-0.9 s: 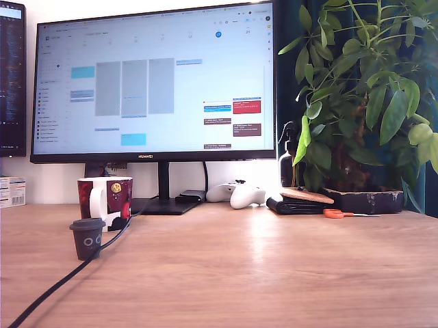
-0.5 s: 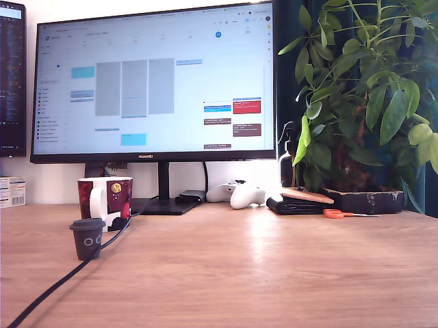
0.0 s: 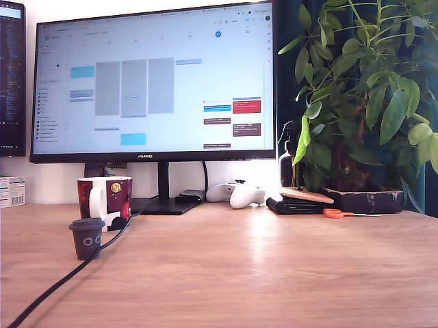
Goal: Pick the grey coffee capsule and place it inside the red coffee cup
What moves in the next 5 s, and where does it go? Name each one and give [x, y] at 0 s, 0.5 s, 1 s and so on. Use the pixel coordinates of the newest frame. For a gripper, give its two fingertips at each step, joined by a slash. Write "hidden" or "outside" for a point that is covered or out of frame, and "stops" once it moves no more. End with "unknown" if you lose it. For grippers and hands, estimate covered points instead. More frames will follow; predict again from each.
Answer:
grey coffee capsule: [88, 238] [88, 238] [88, 238] [88, 238] [88, 238] [86, 238] [116, 160] [96, 115] [103, 166] [103, 171] hidden
gripper: outside outside [6, 163]/[39, 149] [52, 211]/[91, 200] [79, 231]/[107, 224] [86, 226]/[103, 222] [114, 155]/[129, 151] [95, 108]/[109, 104] [102, 162]/[117, 158] [101, 164]/[119, 158] [90, 152]/[123, 137]

